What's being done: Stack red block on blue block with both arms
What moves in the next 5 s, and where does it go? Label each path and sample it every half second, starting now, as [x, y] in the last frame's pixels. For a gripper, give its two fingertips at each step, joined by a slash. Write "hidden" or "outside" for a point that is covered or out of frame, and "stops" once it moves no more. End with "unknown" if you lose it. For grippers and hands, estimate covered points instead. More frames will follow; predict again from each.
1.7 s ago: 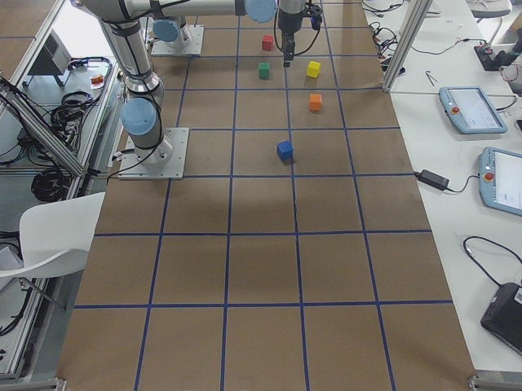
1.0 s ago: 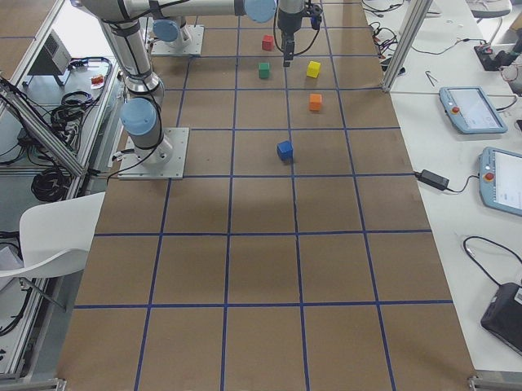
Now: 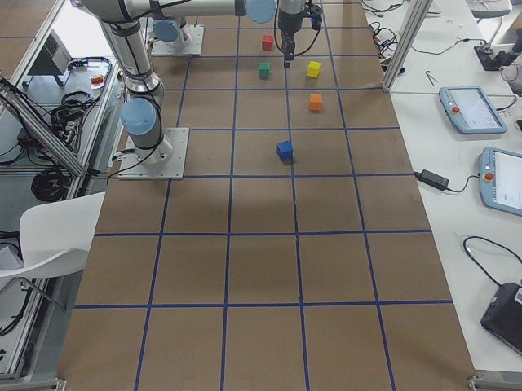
red block: [268, 42] [268, 42] [268, 42] [268, 42] [268, 42] [268, 42] hidden hidden hidden [293, 63] [291, 69]
robot's left gripper: outside outside outside/[271, 7] [275, 21]/[267, 30] [272, 30]/[265, 39] [272, 36]/[267, 45] [271, 40]/[267, 46] [276, 35]/[274, 41] [286, 36]/[286, 42] [292, 53]/[293, 59] [291, 73]/[292, 80]

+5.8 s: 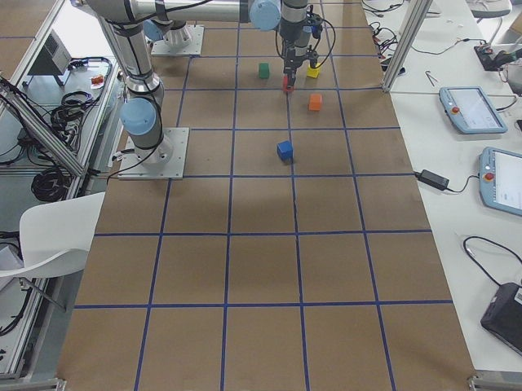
robot's left gripper: [289, 81]/[289, 88] [288, 75]/[288, 86] [294, 37]/[295, 50] outside/[294, 4] outside outside outside outside outside stops
robot's right gripper: [284, 57]/[286, 73] [284, 57]/[286, 73] [284, 57]/[286, 73] [285, 56]/[286, 72] [285, 55]/[286, 72] [289, 55]/[290, 71] [293, 53]/[295, 68] [298, 52]/[300, 66] [299, 60]/[302, 74] [297, 65]/[298, 78] [289, 71]/[290, 84]

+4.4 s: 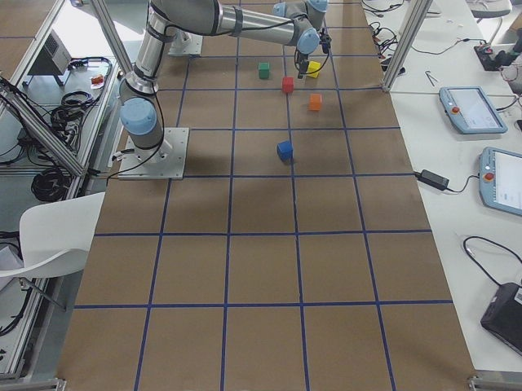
red block: [288, 85] [288, 85] [288, 85] [289, 86] [292, 88] [294, 90] [291, 104] [282, 129] [283, 134] [284, 139] [285, 143]
robot's right gripper: [298, 64]/[299, 78] [290, 70]/[291, 83] [283, 75]/[284, 88] [283, 77]/[284, 87] [287, 78]/[287, 85] [293, 79]/[293, 87] [282, 101]/[284, 110] [275, 125]/[280, 134] [276, 131]/[281, 141] [278, 136]/[283, 146] [278, 137]/[283, 147]

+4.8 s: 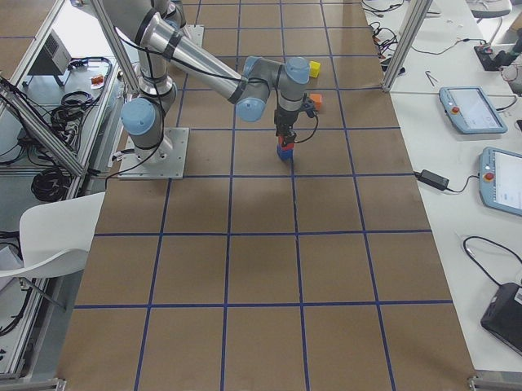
robot's right gripper: [278, 137]/[283, 147] [278, 136]/[283, 147] [280, 131]/[288, 147] [293, 115]/[300, 131] [286, 67]/[289, 84] [279, 53]/[281, 69] [284, 52]/[284, 69] [287, 56]/[286, 73] stops

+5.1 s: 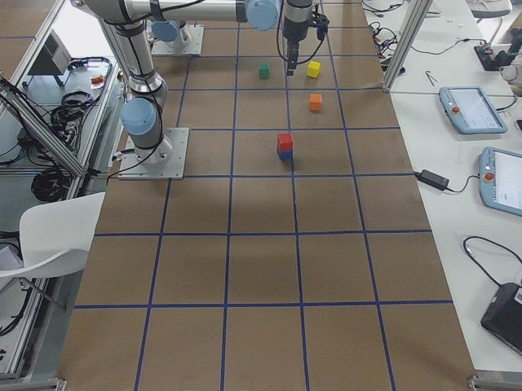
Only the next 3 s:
robot's right gripper: [290, 59]/[290, 75] [290, 57]/[290, 74] [287, 52]/[286, 68] [283, 49]/[282, 66] [284, 61]/[283, 78] [287, 61]/[286, 78] [289, 59]/[288, 76]

